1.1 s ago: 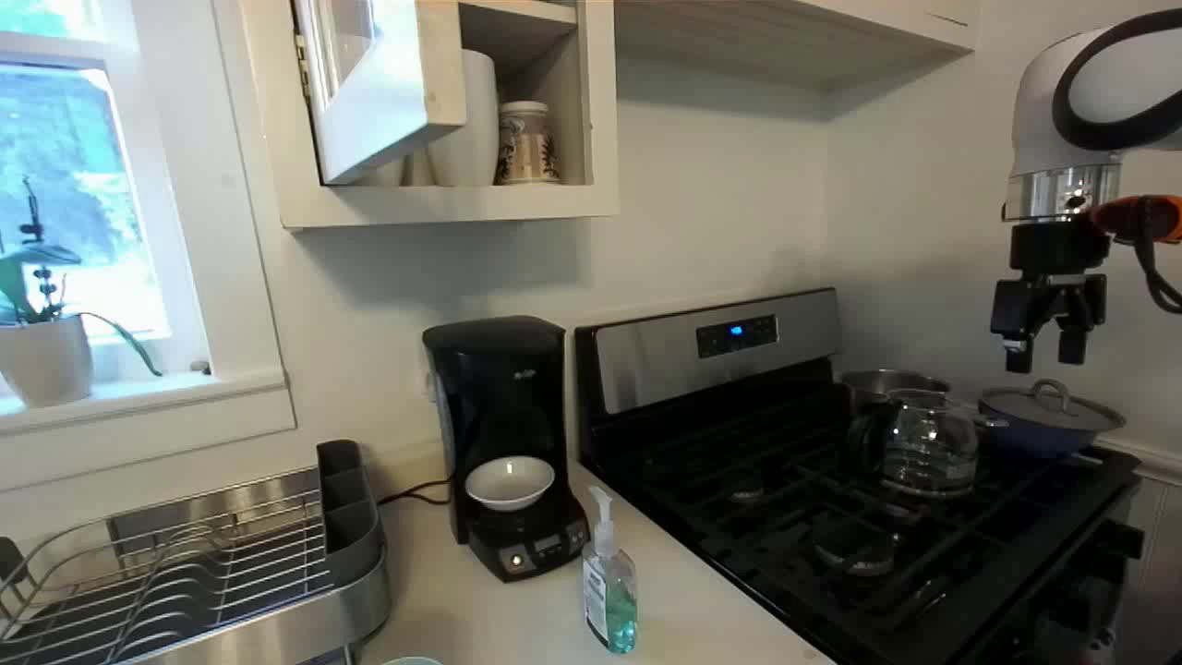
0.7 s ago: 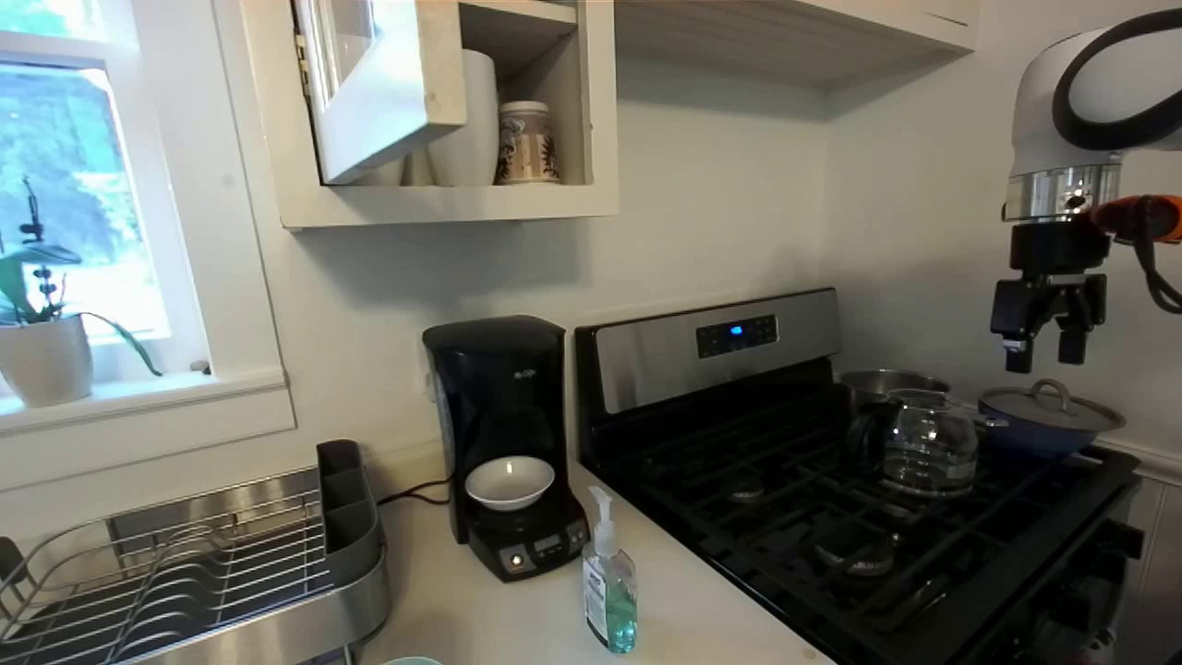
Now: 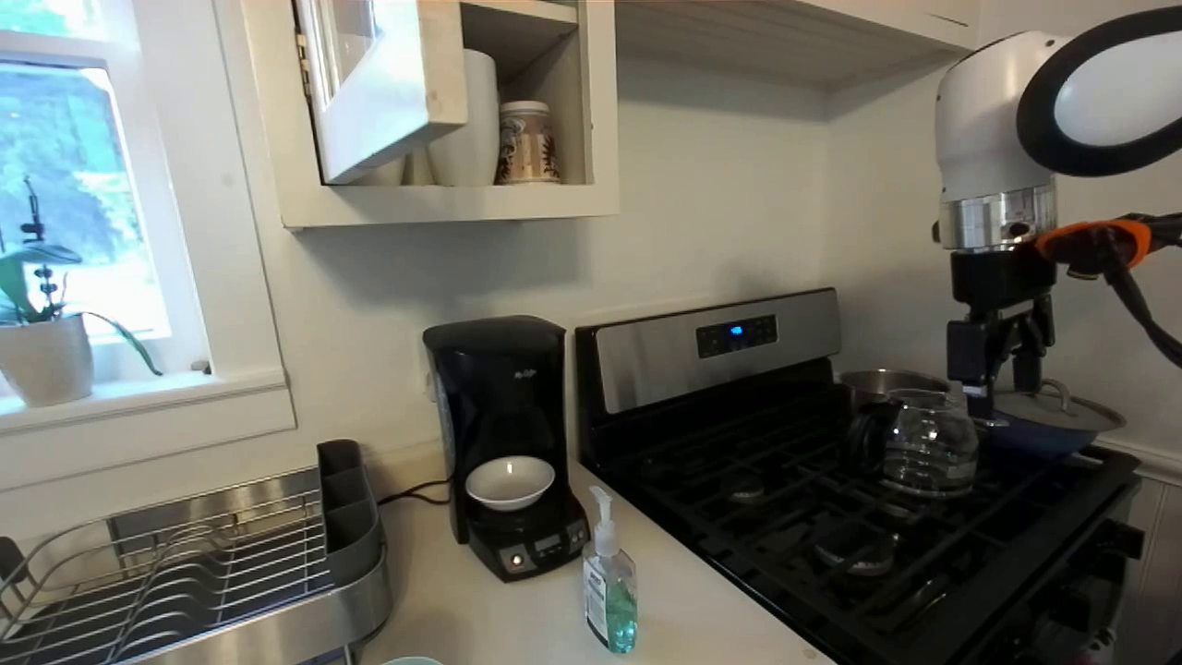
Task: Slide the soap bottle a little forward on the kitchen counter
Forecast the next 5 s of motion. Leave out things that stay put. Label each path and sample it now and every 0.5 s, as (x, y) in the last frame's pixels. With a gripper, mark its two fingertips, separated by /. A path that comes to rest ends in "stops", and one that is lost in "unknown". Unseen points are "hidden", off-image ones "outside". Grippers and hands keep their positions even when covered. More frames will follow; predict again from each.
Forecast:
gripper: (1025, 390)/(981, 415) (939, 449)/(894, 485) (828, 495)/(769, 527) (797, 503)/(739, 535) (794, 503)/(737, 536) (758, 535)/(703, 575) (719, 573)/(664, 623) (681, 582)/(623, 628) (652, 582)/(593, 622) (641, 599)/(599, 628) (622, 606)/(602, 620)

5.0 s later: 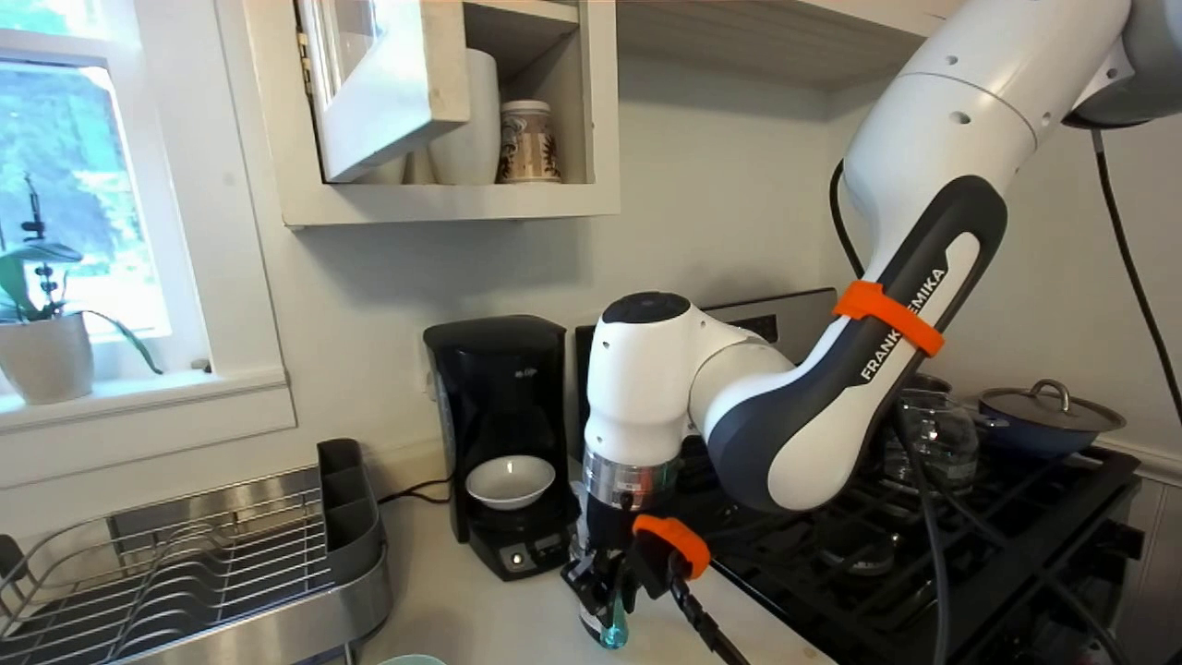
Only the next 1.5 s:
gripper: (622, 606)/(602, 620) (628, 594)/(593, 617) (646, 588)/(585, 629) (688, 535)/(626, 583)

